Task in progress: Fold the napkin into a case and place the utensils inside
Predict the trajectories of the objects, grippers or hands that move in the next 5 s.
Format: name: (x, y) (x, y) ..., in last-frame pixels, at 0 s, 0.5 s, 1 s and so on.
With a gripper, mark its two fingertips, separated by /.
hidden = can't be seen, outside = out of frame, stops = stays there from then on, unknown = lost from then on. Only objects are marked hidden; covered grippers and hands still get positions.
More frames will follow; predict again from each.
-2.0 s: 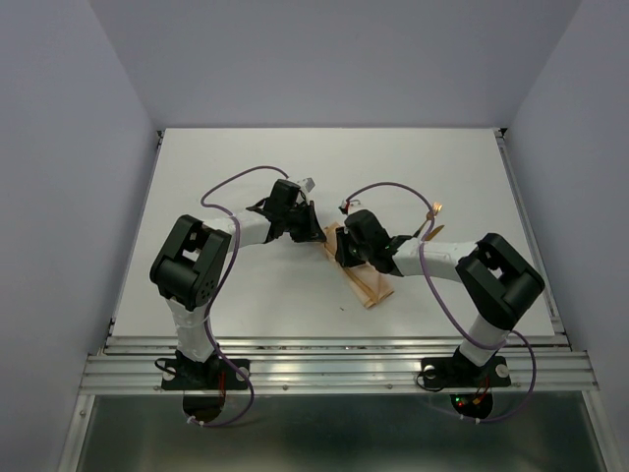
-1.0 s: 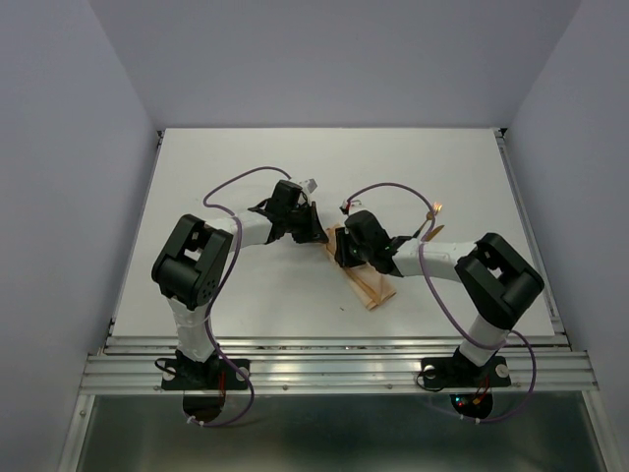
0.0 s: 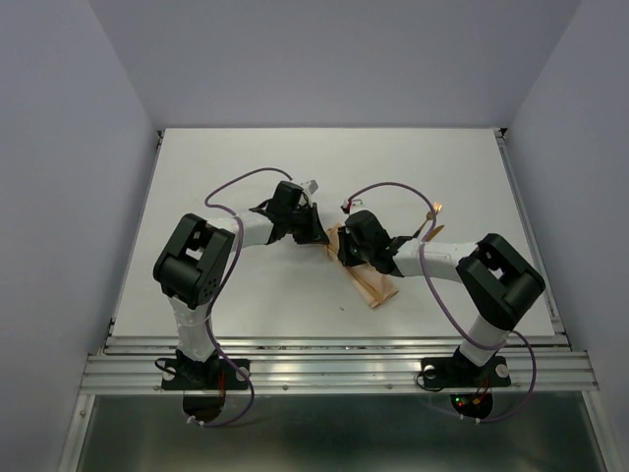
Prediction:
tan folded napkin: (361, 265) (361, 265) (362, 265) (361, 266) (359, 268) (353, 271) (349, 272) (345, 272) stops
robot's left gripper: (329, 241)/(329, 241) (329, 241)/(329, 241) (329, 241)/(329, 241) (330, 241)/(330, 241) (331, 240)/(331, 240) (332, 237)/(332, 237) (335, 237)/(335, 237) (330, 236)/(335, 235) (331, 233)/(336, 233) (318, 211)/(318, 211) (310, 236)/(310, 236)
robot's right gripper: (340, 254)/(344, 253) (342, 252)/(349, 250) (343, 256)/(347, 255) (344, 256)/(344, 256) (340, 254)/(340, 254) (335, 253)/(335, 253) (333, 253)/(333, 253) (331, 255)/(332, 255) (327, 257)/(333, 255) (338, 231)/(341, 230) (342, 242)/(342, 242)

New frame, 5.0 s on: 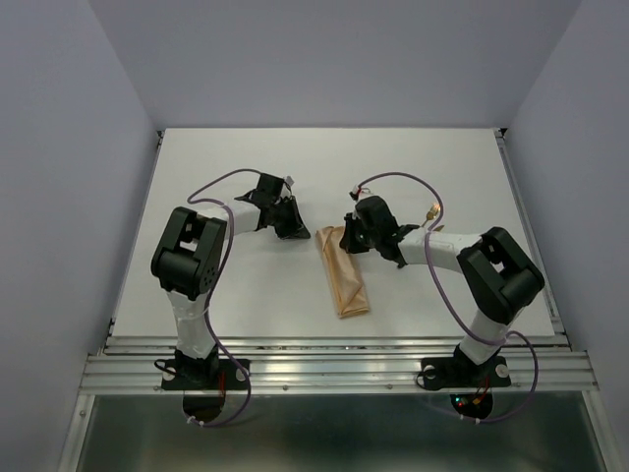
tan folded napkin: (342, 271) (344, 271) (331, 271) (323, 270) (323, 270) (325, 271) (332, 271) stops
robot's left gripper: (310, 235)/(310, 235) (320, 238)/(320, 238) (323, 233)/(323, 233) (314, 231)/(314, 231) (299, 238)/(299, 238) (311, 260)/(311, 260) (320, 264)/(320, 264) (308, 233)/(308, 233) (313, 230)/(313, 230) (319, 229)/(319, 229) (312, 225)/(312, 225)
robot's right gripper: (342, 242)/(342, 242) (334, 244)/(334, 244) (327, 242)/(327, 242) (334, 236)/(334, 236) (333, 236)/(333, 236) (334, 258)/(334, 258) (327, 252)/(327, 252) (338, 232)/(338, 232) stops

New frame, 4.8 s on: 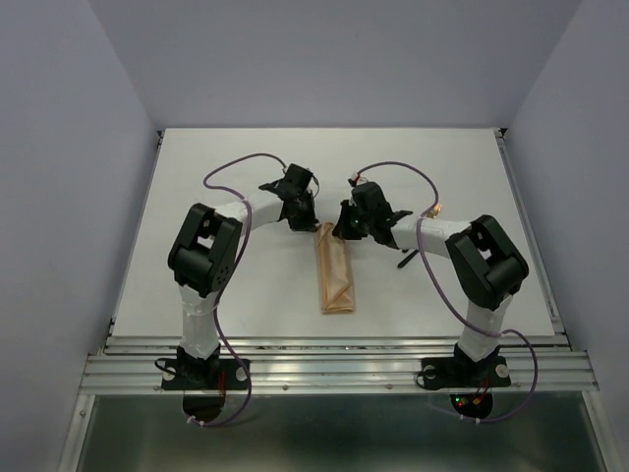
robot's left gripper: (315, 229)/(315, 229) (305, 219)/(305, 219) (306, 274)/(306, 274) (313, 285)/(313, 285) (324, 289)/(324, 289) (322, 300)/(322, 300) (319, 295)/(319, 295) (300, 262)/(300, 262) (310, 261)/(310, 261) (311, 259)/(311, 259) (309, 235)/(309, 235)
robot's right gripper: (333, 233)/(333, 233) (340, 253)/(340, 253) (337, 280)/(337, 280) (327, 285)/(327, 285) (327, 285)/(327, 285) (332, 278)/(332, 278) (331, 282)/(331, 282) (330, 256)/(330, 256) (321, 256)/(321, 256) (340, 234)/(340, 234) (334, 231)/(334, 231)

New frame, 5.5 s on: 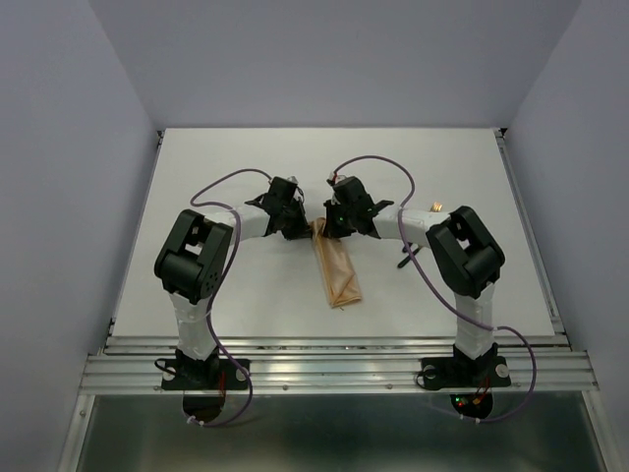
tan folded napkin: (335, 264) (335, 264) (335, 264) (335, 264) (335, 263) (333, 262) (306, 268) (284, 270) (282, 267) (284, 266) (293, 268)
robot's left gripper: (313, 235)/(313, 235) (300, 237)/(300, 237) (264, 225)/(264, 225) (259, 239)/(259, 239) (260, 242)/(260, 242) (259, 247)/(259, 247) (245, 242)/(245, 242) (229, 233)/(229, 233) (229, 235)/(229, 235) (235, 239)/(235, 239) (247, 246)/(247, 246)
robot's right gripper: (324, 234)/(324, 234) (329, 227)/(331, 227) (317, 259)/(333, 252) (321, 266)/(334, 259) (318, 266)/(328, 259) (322, 261)/(322, 261) (299, 266)/(299, 266) (277, 268)/(277, 268) (273, 265)/(273, 265) (284, 260)/(284, 260) (291, 263)/(291, 263)

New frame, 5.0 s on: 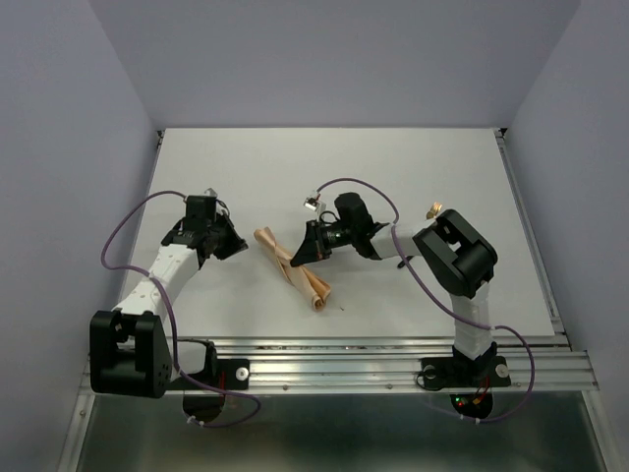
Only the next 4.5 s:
tan folded napkin: (293, 268) (296, 268) (300, 268) (302, 266) (304, 265) (305, 261) (309, 254) (312, 248) stops
robot's left gripper: (246, 246)/(246, 246) (258, 248)/(258, 248) (269, 238)/(269, 238) (282, 233)/(282, 233) (290, 224)/(290, 224) (289, 223)/(289, 223) (285, 222)/(285, 222) (275, 219)/(275, 219) (270, 228)/(270, 228) (272, 233)/(272, 233)
robot's right gripper: (291, 263)/(291, 263) (297, 262)/(297, 262) (298, 262)/(298, 262) (308, 258)/(315, 258) (330, 241)/(334, 240) (322, 284)/(322, 284) (336, 267)/(336, 267) (344, 253)/(344, 253) (342, 272)/(342, 272) (351, 272)/(351, 272)

